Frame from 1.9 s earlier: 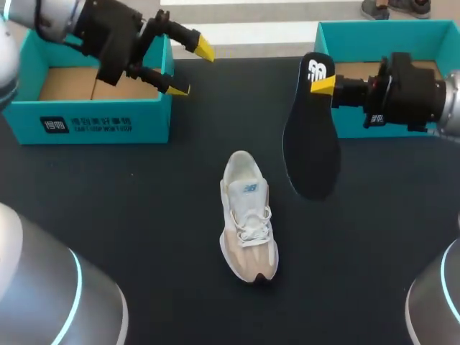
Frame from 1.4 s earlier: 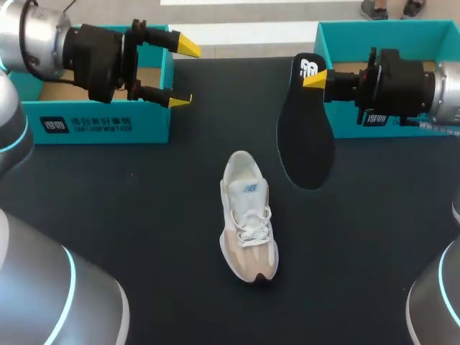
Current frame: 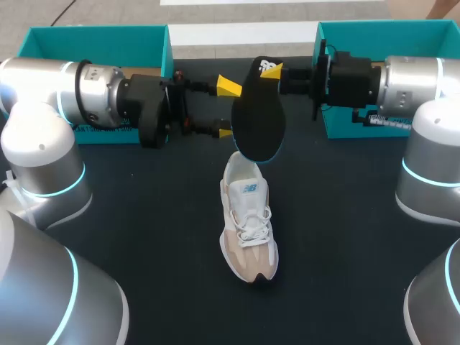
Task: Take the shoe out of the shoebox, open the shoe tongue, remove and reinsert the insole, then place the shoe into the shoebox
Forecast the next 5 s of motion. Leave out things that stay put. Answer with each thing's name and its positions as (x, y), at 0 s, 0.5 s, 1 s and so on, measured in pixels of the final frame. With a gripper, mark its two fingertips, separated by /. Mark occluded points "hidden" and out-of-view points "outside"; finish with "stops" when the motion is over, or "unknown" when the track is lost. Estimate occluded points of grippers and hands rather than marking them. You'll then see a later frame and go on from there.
black and blue insole: (259, 110) (248, 103) (241, 105) (213, 100) (204, 99) (199, 100) (198, 98) (193, 93) (193, 92) (191, 86) (191, 91)
robot's left gripper: (240, 95)/(240, 129) (253, 104)/(253, 112) (246, 109)/(246, 112) (217, 106)/(217, 108) (209, 103)/(209, 106) (205, 104)/(205, 107) (203, 98)/(204, 101) (196, 92)/(196, 96) (198, 92)/(197, 95) (196, 81)/(196, 83) (196, 79)/(196, 79)
robot's right gripper: (261, 79)/(261, 80) (249, 78)/(249, 79) (251, 72)/(253, 86) (278, 82)/(280, 113) (302, 87)/(302, 117) (306, 86)/(305, 118) stops

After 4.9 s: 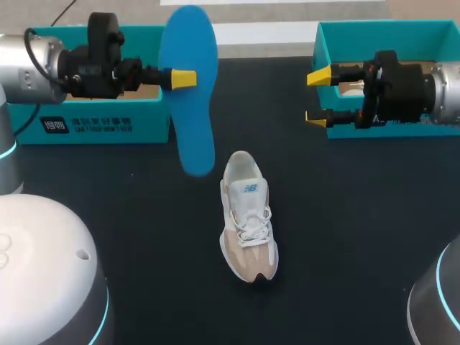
black and blue insole: (190, 88) (193, 103) (197, 111) (201, 120) (204, 128) stops
robot's left gripper: (196, 79)/(196, 80) (198, 85)/(198, 84) (201, 95)/(200, 93) (206, 106)/(206, 104) (210, 107)/(210, 105) stops
robot's right gripper: (306, 86)/(305, 117) (306, 86)/(305, 117) (306, 86)/(305, 117) (306, 86)/(305, 117) (298, 91)/(302, 120) (260, 87)/(283, 115) (249, 92)/(282, 117) (220, 82)/(262, 102) (198, 78)/(248, 89) (186, 80)/(238, 84) (174, 86)/(226, 87)

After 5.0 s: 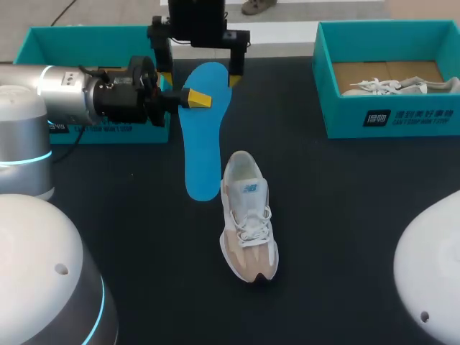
robot's right gripper: (174, 86)/(226, 87) (173, 85)/(225, 87) (199, 81)/(250, 90) (224, 83)/(271, 101) (233, 78)/(278, 100) (255, 77)/(292, 105) (264, 81)/(293, 113) (268, 83)/(289, 114) (273, 87)/(283, 114) (277, 96)/(283, 122) (278, 96)/(284, 122)

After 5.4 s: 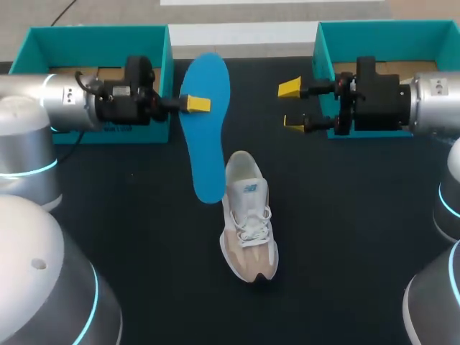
black and blue insole: (206, 124) (204, 101) (202, 100) (199, 99) (197, 98) (199, 98) (200, 94) (206, 92) (214, 93) (219, 93) (219, 94)
robot's left gripper: (210, 109)/(210, 108) (208, 95)/(208, 95) (204, 77)/(204, 79) (204, 85)/(204, 88) (203, 101)/(203, 104) (203, 105)/(203, 107) (203, 102)/(204, 104) (207, 103)/(207, 104) (218, 103)/(218, 105) (224, 105)/(224, 106) (224, 106)/(225, 108)
robot's right gripper: (278, 96)/(284, 122) (278, 96)/(284, 122) (278, 96)/(284, 122) (279, 96)/(284, 122) (279, 96)/(284, 122) (278, 96)/(284, 122) (278, 96)/(284, 122) (262, 107)/(270, 127) (244, 108)/(252, 129) (240, 111)/(248, 131) (222, 115)/(228, 133)

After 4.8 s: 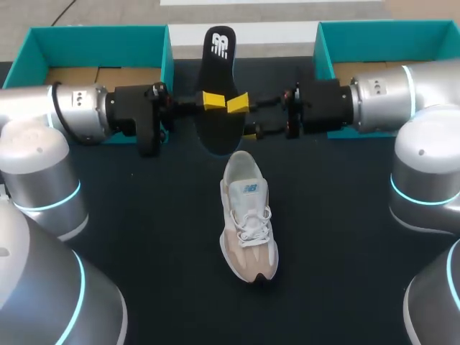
black and blue insole: (219, 93) (220, 95) (221, 98) (222, 98) (225, 94) (229, 89) (232, 85) (232, 84) (236, 83) (246, 86) (249, 91)
robot's left gripper: (224, 105)/(224, 106) (225, 106)/(225, 107) (226, 109)/(227, 110) (226, 111)/(227, 113) (210, 95)/(210, 120) (196, 104)/(194, 143) (194, 105)/(191, 144) (194, 105)/(191, 144) (186, 106)/(184, 148) (192, 134)/(190, 174) (205, 153)/(202, 191)
robot's right gripper: (228, 112)/(236, 133) (218, 125)/(220, 133) (216, 124)/(218, 129) (215, 127)/(216, 128) (217, 123)/(217, 124) (223, 122)/(224, 123) (227, 120)/(227, 120) (227, 120)/(227, 120) (230, 119)/(230, 119) (242, 126)/(242, 126) (245, 126)/(245, 125)

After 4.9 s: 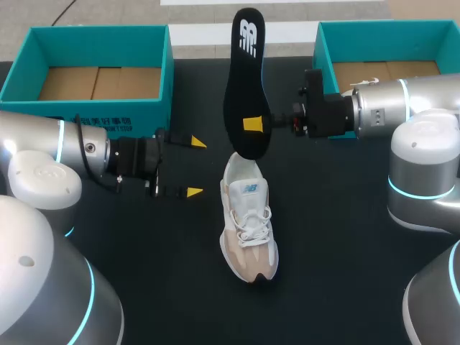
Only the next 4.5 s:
black and blue insole: (247, 88) (256, 102) (253, 109) (250, 115) (247, 120) (245, 130) (244, 146) (243, 156) (243, 154) (241, 151)
robot's left gripper: (203, 151)/(201, 190) (207, 160)/(205, 196) (214, 165)/(210, 200) (216, 165)/(212, 200) stops
robot's right gripper: (243, 127)/(243, 127) (249, 139)/(249, 138) (247, 146)/(247, 145) (245, 148)/(245, 147) (240, 152)/(240, 151) (241, 164)/(241, 164) (240, 180)/(240, 179) (238, 195)/(238, 195) (239, 191)/(239, 188) (239, 182)/(239, 177)

